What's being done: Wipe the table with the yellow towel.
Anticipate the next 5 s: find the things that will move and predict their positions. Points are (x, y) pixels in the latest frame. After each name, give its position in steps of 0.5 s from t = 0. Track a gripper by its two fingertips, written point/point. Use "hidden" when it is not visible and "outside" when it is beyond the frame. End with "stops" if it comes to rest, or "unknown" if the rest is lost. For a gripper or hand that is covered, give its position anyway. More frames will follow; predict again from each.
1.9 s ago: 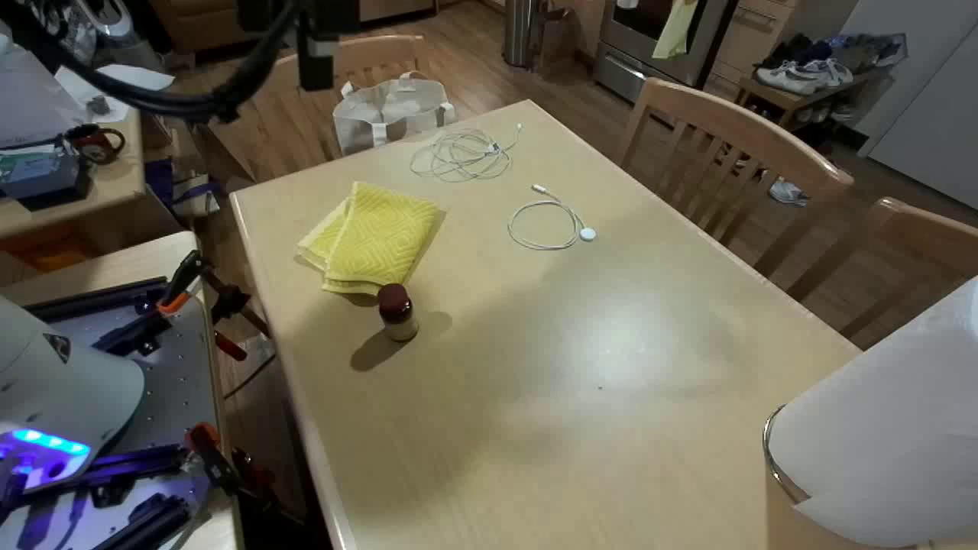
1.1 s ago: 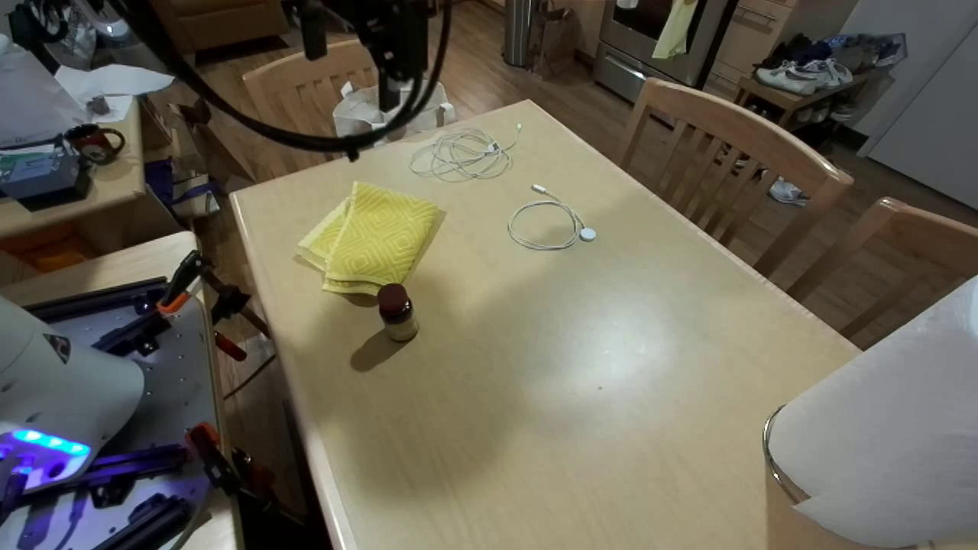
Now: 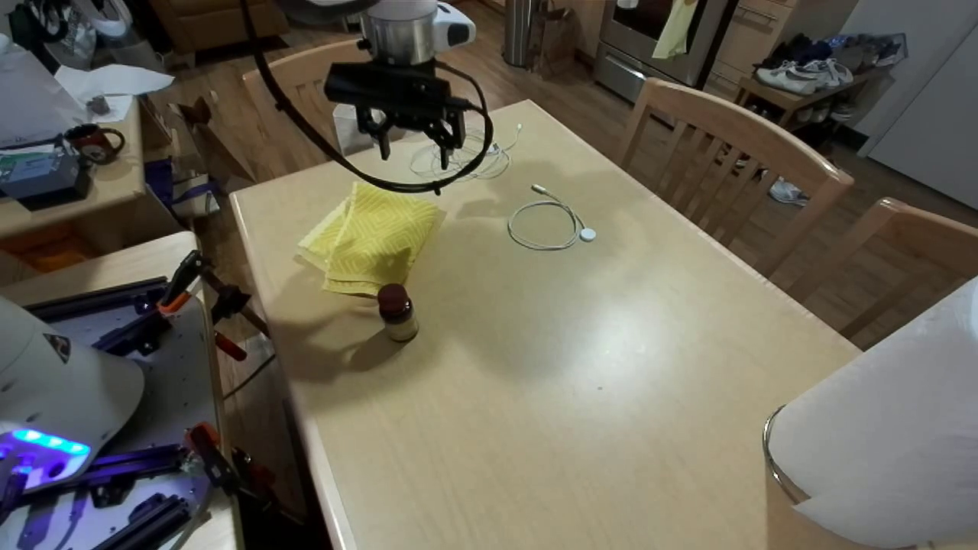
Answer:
yellow towel: (371, 238) (371, 238) (371, 238) (370, 240) (367, 240) (375, 234) (425, 232) (421, 241) (409, 251) (406, 257) (416, 259)
small bottle with dark red cap: (397, 312) (397, 312) (397, 312) (397, 312) (397, 312) (397, 312) (397, 312) (391, 314) (383, 318) (375, 322) (365, 327)
gripper: (442, 167)/(389, 158) (433, 199)/(382, 187) (429, 223)/(381, 212) (398, 235)/(353, 226) (390, 241)/(355, 237) (394, 239)/(381, 238) (444, 239)/(442, 239) (488, 236)/(485, 236) (450, 249)/(447, 248) (392, 272)/(389, 271) (385, 274)/(382, 273)

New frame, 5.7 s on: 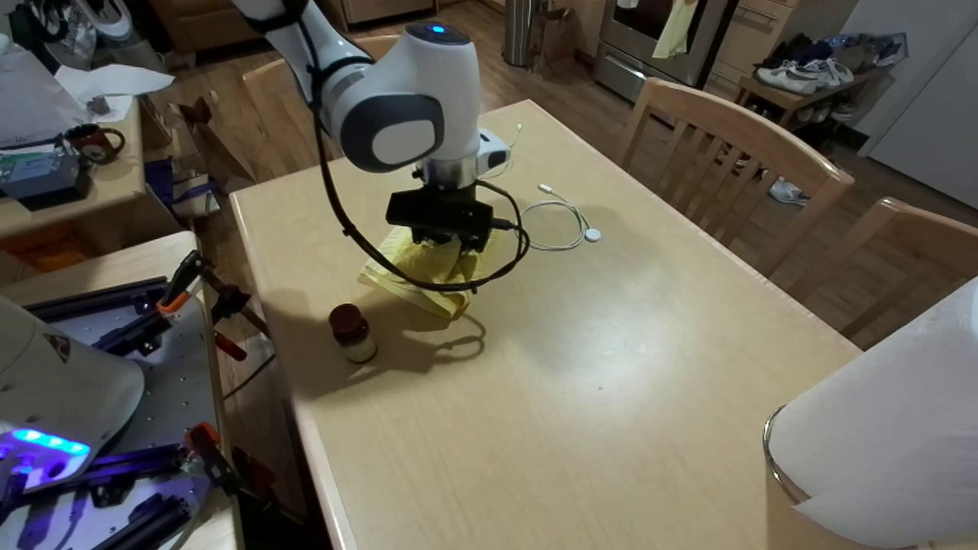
yellow towel: (429, 261) (466, 274) (465, 264) (433, 239) (450, 249) (498, 307) (464, 264) (415, 231) stops
gripper: (457, 259)/(454, 259) (526, 283)/(522, 282) (491, 268)/(488, 267) (434, 232)/(431, 231) (463, 248)/(460, 247) (519, 316)/(516, 314) (480, 278)/(477, 276) (424, 242)/(422, 240) (425, 241)/(422, 240) (433, 220)/(418, 215) (441, 136)/(398, 122)

